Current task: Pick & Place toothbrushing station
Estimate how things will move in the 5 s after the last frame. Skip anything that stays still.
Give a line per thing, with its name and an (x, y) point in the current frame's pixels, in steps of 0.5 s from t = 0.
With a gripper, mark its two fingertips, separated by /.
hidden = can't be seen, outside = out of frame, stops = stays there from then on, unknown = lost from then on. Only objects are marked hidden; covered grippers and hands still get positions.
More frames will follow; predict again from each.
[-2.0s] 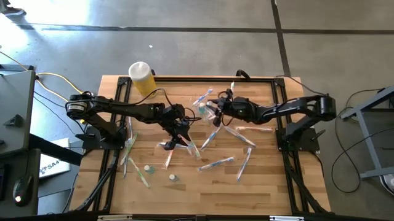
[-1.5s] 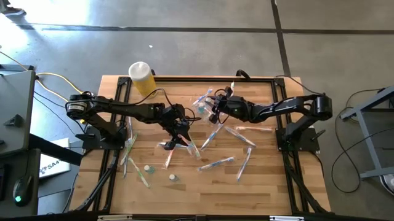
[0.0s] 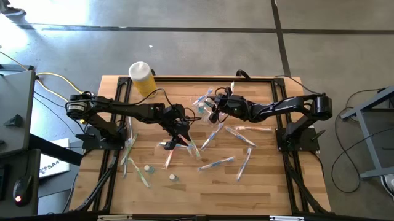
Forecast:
robot's left gripper: (190, 141)/(188, 146) (190, 142)/(188, 146) (190, 142)/(188, 146) (189, 142)/(187, 147) (188, 143)/(186, 147) (187, 143)/(185, 148) (184, 141)/(182, 145) (184, 145)/(182, 150) (182, 141)/(181, 146) (182, 143)/(181, 148) (183, 147)/(182, 150)
robot's right gripper: (205, 101)/(207, 98) (205, 101)/(207, 98) (206, 101)/(208, 99) (200, 105)/(202, 101) (199, 105)/(202, 100) (199, 109)/(201, 102) (204, 126)/(204, 118) (204, 127)/(204, 120) (203, 130)/(204, 123) stops

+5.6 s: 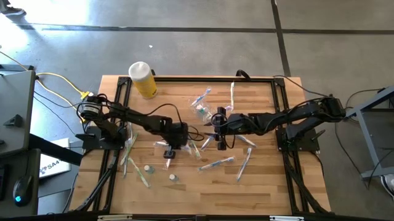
blue wrapped toothbrush: (173, 146) (172, 140) (170, 131) (162, 120) (167, 110) (173, 101) (180, 97) (189, 97) (193, 98) (193, 101) (194, 103)
robot's left gripper: (181, 148)/(180, 149) (181, 143)/(181, 143) (181, 135)/(181, 135) (170, 122)/(170, 123) (181, 113)/(181, 114) (184, 105)/(184, 105) (191, 91)/(191, 92) (200, 90)/(200, 90) (201, 94)/(200, 94) (199, 99)/(198, 100) (199, 104)/(198, 104)
robot's right gripper: (204, 133)/(204, 126) (207, 134)/(208, 127) (217, 134)/(218, 127) (220, 129)/(223, 122) (218, 121)/(221, 115) (217, 122)/(220, 116) (218, 123)/(220, 116) (217, 126)/(218, 119) stops

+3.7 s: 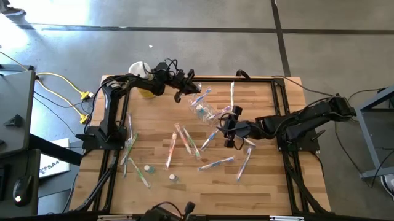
blue wrapped toothbrush: (192, 97) (193, 99) (194, 101) (194, 103) stops
robot's left gripper: (201, 91)/(200, 92) (199, 97)/(199, 97) (199, 102)/(199, 103) (199, 104)/(198, 105) (199, 105)/(198, 106) (199, 105)/(198, 106) (198, 105)/(198, 106) (199, 104)/(196, 108) (196, 99)/(194, 103) (193, 98)/(190, 101) (188, 98)/(184, 101)

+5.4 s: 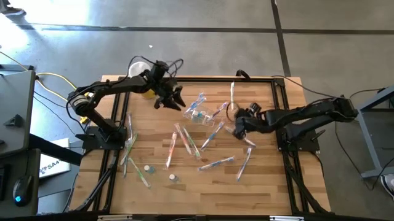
white wrapped toothbrush: (232, 97) (232, 97) (232, 97) (232, 97) (232, 97) (232, 99) (232, 102) (232, 104) (232, 121) (230, 133) (226, 131)
robot's left gripper: (185, 108)/(181, 111) (179, 123)/(174, 126) (178, 144)/(172, 147) (185, 149)/(180, 154) (189, 150)/(185, 156) (186, 159)/(182, 166) (185, 168)/(181, 174) (186, 170)/(182, 177) (201, 146)/(199, 154) (214, 128)/(213, 136) (223, 122)/(221, 135)
robot's right gripper: (235, 119)/(239, 114) (236, 101)/(241, 98) (232, 99)/(237, 97) (229, 99)/(235, 96) (230, 98)/(236, 96) (234, 99)/(235, 98) (248, 95)/(248, 94) (241, 105)/(241, 104) (233, 133)/(233, 133) (229, 137)/(229, 137) (227, 131)/(227, 131)

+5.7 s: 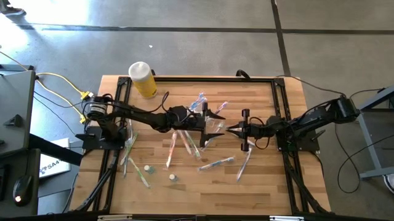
white wrapped toothbrush: (220, 128) (220, 128) (220, 125) (214, 119) (187, 101) (182, 101) (186, 104) (189, 106) (192, 107) stops
robot's left gripper: (226, 119)/(225, 133) (227, 118)/(227, 130) (227, 125)/(227, 126) (219, 118)/(219, 118) (184, 95)/(184, 96) (185, 95)/(185, 95) (189, 104)/(189, 105) (188, 104)/(189, 107) (184, 105)/(185, 109) (158, 139)/(160, 143) (150, 153)/(154, 156)
robot's right gripper: (226, 129)/(226, 129) (225, 130)/(225, 129) (225, 128)/(225, 127) (225, 127)/(227, 119) (224, 129)/(227, 119) (224, 129)/(227, 119) (224, 125)/(227, 116) (224, 127)/(226, 117) stops

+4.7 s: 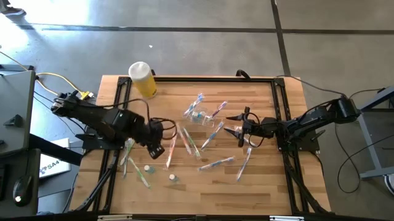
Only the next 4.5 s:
robot's left gripper: (157, 143)/(160, 146) (147, 159)/(151, 162) (145, 165)/(148, 169) (146, 164)/(149, 168) (146, 165)/(149, 168) (145, 163)/(149, 168) (145, 163)/(150, 169) (147, 165)/(152, 171) stops

